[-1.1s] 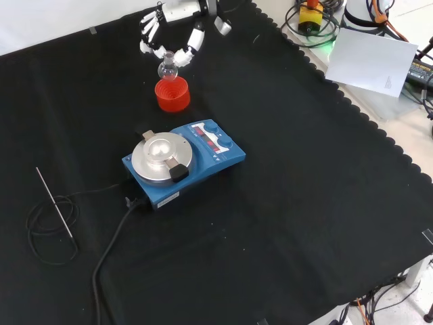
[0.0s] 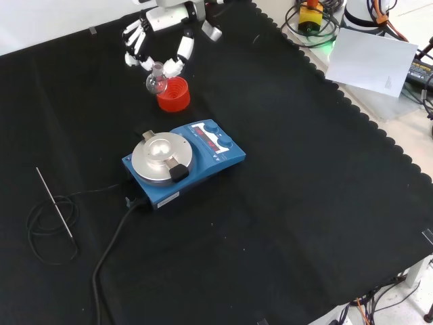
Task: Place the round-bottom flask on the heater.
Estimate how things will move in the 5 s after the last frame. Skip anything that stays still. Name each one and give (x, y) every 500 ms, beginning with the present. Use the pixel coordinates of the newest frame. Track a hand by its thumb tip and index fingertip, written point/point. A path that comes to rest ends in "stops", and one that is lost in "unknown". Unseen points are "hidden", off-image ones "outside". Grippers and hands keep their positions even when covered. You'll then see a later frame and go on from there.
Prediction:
clear round-bottom flask: (156, 81) (157, 93) (158, 106) (159, 118) (159, 129) (162, 137) (161, 140) (160, 141) (158, 142) (154, 143) (155, 146)
white robot hand: (165, 71)/(152, 67) (165, 83)/(152, 80) (166, 95)/(152, 93) (166, 107)/(152, 107) (166, 119)/(152, 120) (169, 126)/(155, 127) (170, 130)/(155, 131) (169, 131)/(154, 132) (166, 128)/(150, 134) (171, 126)/(137, 131) (173, 119)/(137, 124)

